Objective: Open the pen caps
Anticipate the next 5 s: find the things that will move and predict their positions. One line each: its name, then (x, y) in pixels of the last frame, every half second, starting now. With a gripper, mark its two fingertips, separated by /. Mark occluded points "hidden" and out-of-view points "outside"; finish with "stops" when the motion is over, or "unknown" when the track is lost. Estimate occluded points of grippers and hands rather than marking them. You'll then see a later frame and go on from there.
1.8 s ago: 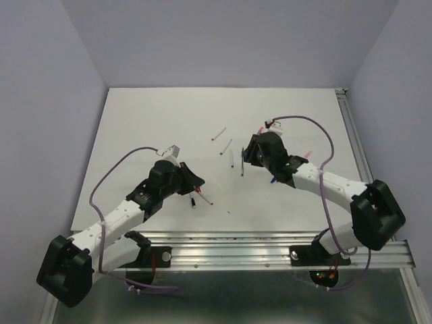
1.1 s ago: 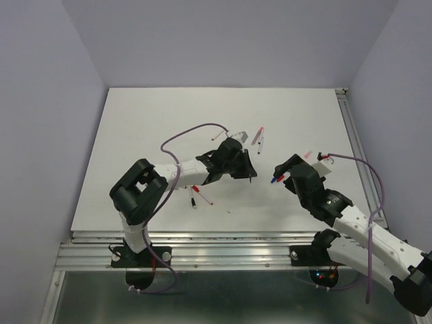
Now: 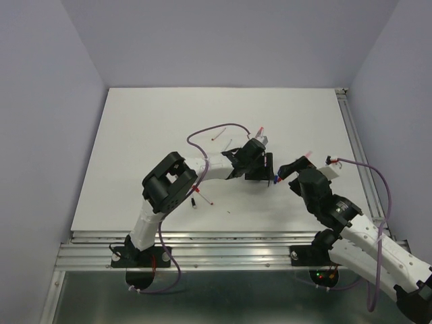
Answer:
white marker with red tip: (204, 196) (204, 196) (204, 196) (204, 196) (204, 196) (208, 195) (217, 191) (226, 188) (228, 188) (226, 189) (223, 186)
red marker cap: (195, 188) (195, 188) hidden hidden hidden hidden hidden (228, 173) (228, 173) (229, 173) (224, 171)
robot's left gripper: (261, 179)/(274, 179) (241, 174)/(260, 175) (182, 175)/(202, 168) (164, 184)/(183, 173) (164, 185)/(182, 173) (164, 185)/(182, 174) (185, 182)/(203, 176) (221, 189)/(232, 191) (228, 186)/(234, 186) (232, 185)/(232, 185) (228, 184)/(229, 184)
robot's right gripper: (282, 166)/(298, 180) (270, 169)/(286, 177) (212, 197)/(230, 189) (193, 191)/(208, 181) (196, 190)/(206, 183) (199, 184)/(202, 183) (219, 178)/(221, 178) (227, 171)/(230, 172) (227, 172)/(229, 172) (226, 173)/(229, 174) (222, 169)/(224, 170)

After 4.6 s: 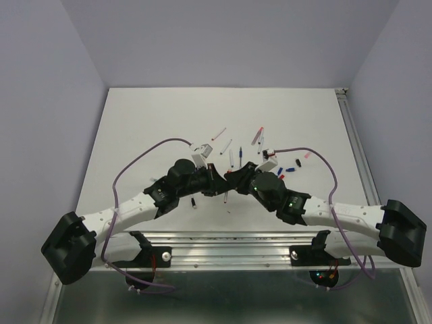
white marker with red tip: (226, 190) (223, 188) (221, 197) (218, 206) (216, 211) (211, 198) (208, 184) (212, 170) (217, 160) (220, 161) (221, 163)
red marker cap: (229, 173) (224, 171) hidden hidden hidden hidden (265, 178) stops
robot's left gripper: (232, 186)/(232, 186) (225, 183)/(225, 183) (222, 194)/(223, 194) (227, 221)/(228, 221) (219, 206)/(220, 206) (212, 197)/(212, 197) (211, 179)/(212, 179) (213, 168)/(214, 168) (219, 156)/(220, 156) (216, 160)/(224, 159) (200, 167)/(219, 163)
robot's right gripper: (225, 173)/(228, 174) (219, 167)/(221, 168) (218, 150)/(220, 150) (257, 119)/(259, 120) (254, 149)/(256, 150) (260, 167)/(262, 167) (263, 175)/(267, 176) (264, 168)/(271, 170) (266, 163)/(283, 169) (269, 168)/(285, 174) (269, 168)/(286, 174)

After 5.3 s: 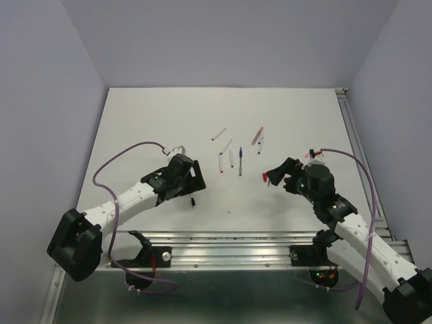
white marker with black tip: (191, 193) hidden (194, 191) (208, 191) (221, 191) (224, 190) (225, 185) (219, 162) (207, 157) (208, 180) (214, 182)
black marker cap: (193, 202) (193, 202) (196, 201) (210, 202) (222, 203) (225, 203) (227, 196) (226, 208) (225, 224) hidden hidden
robot's left gripper: (185, 190)/(204, 185) (185, 196)/(196, 192) (193, 188)/(194, 187) (202, 188)/(202, 188) (221, 187)/(221, 187) (223, 185)/(223, 185) (224, 179)/(224, 179) (208, 142)/(208, 142) (204, 150)/(204, 150) (209, 180)/(209, 180) (215, 180)/(215, 180)
robot's right gripper: (267, 172)/(283, 178) (266, 173)/(282, 179) (266, 173)/(282, 179) (259, 177)/(274, 181) (230, 200)/(240, 198) (219, 201)/(225, 200) (220, 201)/(221, 201) (215, 237)/(216, 236) (232, 207)/(234, 207) (257, 195)/(260, 195) (262, 190)/(270, 192)

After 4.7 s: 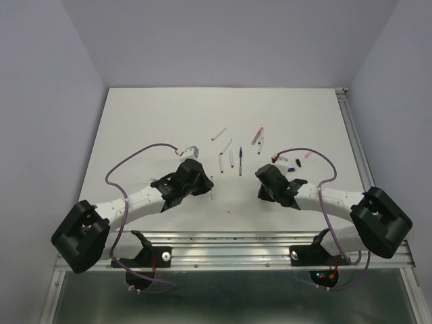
white marker with black tip: (211, 188) (216, 178) (217, 174) (219, 170) stops
light blue highlighter: hidden hidden hidden hidden (167, 184) (167, 184) (166, 185) (164, 188) (165, 185) (192, 189) (219, 198)
robot's left gripper: (212, 184)/(212, 184) (217, 175)/(217, 175) (216, 166)/(217, 166) (205, 166)/(223, 162) (165, 185)/(183, 172) (148, 189)/(160, 176) (150, 188)/(157, 179) (152, 184)/(154, 182) (154, 184)/(155, 182) (184, 170)/(186, 168) (215, 184)/(217, 183)
robot's right gripper: (260, 192)/(263, 192) (260, 188)/(275, 192) (258, 181)/(277, 186) (259, 183)/(279, 189) (257, 188)/(277, 193) (257, 188)/(276, 193) (258, 188)/(278, 193) (258, 188)/(278, 192) (256, 190)/(276, 193) (235, 201)/(247, 196) (218, 198)/(230, 194)

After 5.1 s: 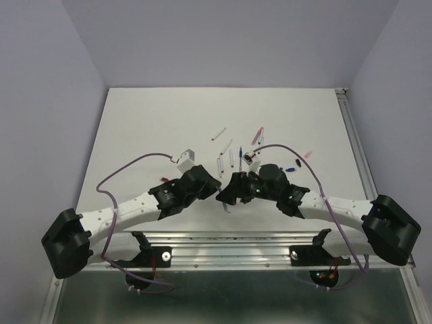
light blue highlighter: (223, 199) (224, 193) (220, 230) (242, 209) (259, 192) hidden hidden (238, 178) hidden hidden hidden
light blue highlighter cap: hidden hidden hidden hidden hidden hidden hidden (209, 182) (238, 184) (254, 189) (261, 194)
robot's left gripper: (217, 184)/(219, 182) (218, 179)/(220, 177) (205, 148)/(206, 147) (203, 145)/(205, 144) (207, 164)/(209, 163) (205, 176)/(207, 175) (204, 179)/(206, 179) (206, 178)/(208, 177) (233, 183)/(235, 183) (257, 188)/(259, 188) (252, 190)/(266, 190)
robot's right gripper: (215, 198)/(226, 195) (217, 200)/(217, 199) (215, 237)/(216, 237) (232, 221)/(233, 221) (256, 194)/(258, 194) (241, 181)/(242, 181) (232, 179)/(234, 179) (229, 176)/(239, 178) (259, 167)/(278, 178) (276, 171)/(294, 184) (276, 172)/(294, 185)

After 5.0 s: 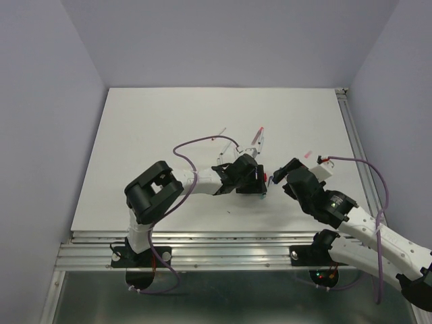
white marker with red tip: hidden hidden (176, 184) (176, 184) (176, 184) (176, 185) (200, 190) (217, 196) (221, 195) (217, 225) (236, 217)
red marker cap: hidden hidden hidden (165, 180) (165, 179) (169, 176) (195, 178) (213, 184) (217, 182) hidden (201, 148)
robot's left gripper: (252, 190)/(266, 190) (233, 175)/(252, 174) (164, 181)/(182, 167) (159, 183)/(172, 171) (162, 181)/(170, 174) (167, 176)/(168, 174) (193, 175)/(195, 173) (211, 180)/(213, 179) (214, 178)/(216, 177) (202, 134)/(203, 133) (198, 144)/(200, 143)
robot's right gripper: (276, 172)/(294, 185) (276, 171)/(293, 184) (276, 173)/(294, 185) (275, 173)/(293, 185) (276, 173)/(294, 185) (276, 172)/(294, 185) (234, 185)/(250, 186) (216, 198)/(228, 195) (215, 195)/(215, 194) (206, 234)/(206, 234) (231, 213)/(231, 213)

